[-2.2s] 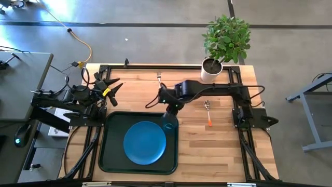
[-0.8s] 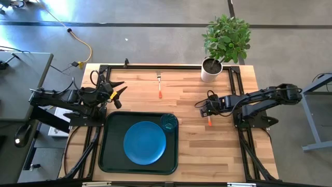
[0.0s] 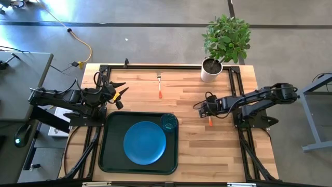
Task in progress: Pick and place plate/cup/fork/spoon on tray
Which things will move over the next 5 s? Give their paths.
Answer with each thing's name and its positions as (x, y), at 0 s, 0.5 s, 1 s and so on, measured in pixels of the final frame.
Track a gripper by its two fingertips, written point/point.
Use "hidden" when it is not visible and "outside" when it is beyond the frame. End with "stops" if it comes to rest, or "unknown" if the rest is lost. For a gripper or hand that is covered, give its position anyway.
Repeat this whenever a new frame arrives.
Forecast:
spoon with orange handle: (209, 113) (196, 102) (184, 91) (163, 92) (145, 99) (136, 114) (134, 116) (129, 110) (121, 115) (120, 118) (120, 107)
robot's left gripper: (126, 83)/(128, 87) (128, 84)/(130, 88) (144, 85)/(146, 89) (145, 86)/(146, 90) (129, 86)/(130, 91) (126, 92)/(127, 96) (126, 92)/(127, 96) (125, 88)/(126, 93) stops
robot's right gripper: (207, 111)/(208, 111) (196, 104)/(196, 104) (184, 85)/(184, 85) (162, 89)/(162, 89) (144, 93)/(144, 93) (134, 114)/(134, 114) (131, 122)/(131, 122) (130, 108)/(130, 108) (117, 115)/(117, 115) (118, 121)/(118, 121) (115, 109)/(115, 109)

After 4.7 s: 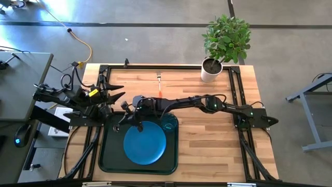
spoon with orange handle: (121, 122) (119, 97) (128, 85) (128, 85) (127, 85) (127, 87) (127, 100) (130, 122) (127, 125) (122, 130) (116, 135)
robot's left gripper: (124, 87)/(125, 92) (123, 81)/(125, 86) (118, 76)/(121, 79) (117, 79)/(120, 82) (119, 80)/(120, 81) (119, 81)/(119, 81) (124, 96)/(124, 96) (129, 109)/(129, 109) (125, 114)/(125, 114) (122, 118)/(122, 118) (120, 121)/(120, 121)
robot's right gripper: (120, 123)/(120, 123) (119, 94)/(119, 94) (129, 84)/(129, 84) (128, 83)/(128, 83) (127, 84)/(127, 84) (128, 86)/(128, 85) (138, 107)/(139, 102) (159, 97)/(161, 92) (189, 89)/(191, 85) (195, 92)/(197, 88) (194, 95)/(196, 91)

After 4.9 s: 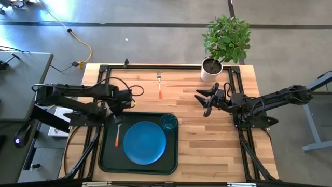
spoon with orange handle: (118, 134) (111, 137) (115, 136) stops
robot's left gripper: (122, 119)/(122, 119) (115, 124)/(115, 124) (116, 121)/(117, 123) (124, 111)/(125, 113) (141, 97)/(141, 100) (143, 78)/(144, 80) (130, 69)/(132, 72) (122, 66)/(125, 68) stops
robot's right gripper: (195, 95)/(196, 91) (195, 94)/(197, 90) (195, 93)/(197, 89) (194, 96)/(195, 92) (190, 96)/(192, 93) (171, 82)/(174, 79) (153, 75)/(156, 73) (153, 81)/(156, 80) (157, 83)/(160, 82) (158, 87)/(161, 86) (162, 92)/(162, 91)

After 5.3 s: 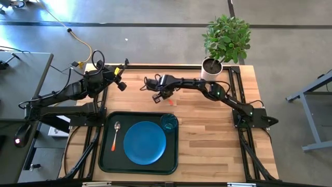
spoon with orange handle: (115, 136) (115, 136) (115, 136) (119, 134) (121, 133) stops
fork with orange handle: (165, 94) hidden (168, 86) (171, 81) (167, 80) (164, 86) (160, 90) (147, 105) (134, 121) (127, 132) (126, 135)
dark green tray: (139, 143) (139, 143) (139, 143) (143, 143) stops
translucent blue cup: (169, 123) (169, 123) (169, 123) (175, 128) (177, 132) stops
robot's left gripper: (122, 65)/(125, 68) (124, 69)/(126, 72) (126, 74)/(128, 77) (135, 82)/(136, 85) (136, 79)/(137, 82) (150, 77)/(151, 81) (158, 78)/(160, 82) (157, 81)/(157, 81) (139, 110)/(139, 110) (135, 120)/(135, 120) (131, 121)/(132, 121)
robot's right gripper: (167, 98)/(167, 98) (163, 88)/(163, 88) (166, 86)/(166, 86) (177, 89)/(177, 89) (167, 86)/(167, 86) (165, 89)/(165, 89) (164, 90)/(164, 90) (164, 91)/(166, 90) (167, 91)/(170, 88) (168, 92)/(171, 89) (168, 94)/(170, 91)

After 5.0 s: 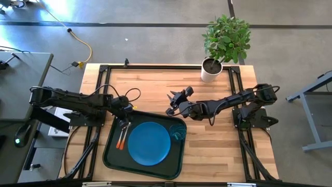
robot's left gripper: (131, 121)/(132, 121) (131, 119)/(132, 121) (134, 116)/(134, 118) (136, 111)/(136, 113) (136, 108)/(136, 110) (136, 108)/(136, 110) (136, 107)/(136, 109) (136, 106)/(136, 109) (136, 102)/(137, 105) (131, 87)/(132, 90) (120, 87)/(121, 91)
robot's right gripper: (168, 94)/(170, 91) (181, 95)/(183, 92) (197, 109)/(199, 108) (190, 127)/(190, 127) (189, 124)/(189, 124) (189, 124)/(189, 124) (185, 127)/(185, 127) (184, 120)/(184, 120) (183, 112)/(183, 112) (189, 93)/(189, 93) (198, 96)/(198, 96)

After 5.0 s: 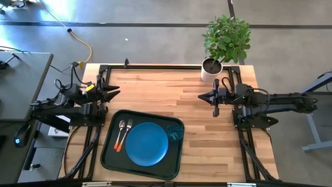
robot's left gripper: (120, 87)/(121, 91) (122, 91)/(122, 94) (126, 92)/(127, 96) (127, 94)/(128, 97) (128, 95)/(128, 98) (129, 97)/(130, 100) (131, 102)/(131, 102) stops
robot's right gripper: (198, 96)/(198, 96) (203, 99)/(203, 99) (206, 101)/(206, 101) (205, 101)/(205, 101) (205, 104)/(205, 104) (204, 107)/(204, 107) (205, 106)/(205, 106) (206, 116)/(206, 116) (204, 101)/(204, 101) (205, 117)/(205, 117) (213, 125)/(213, 125)

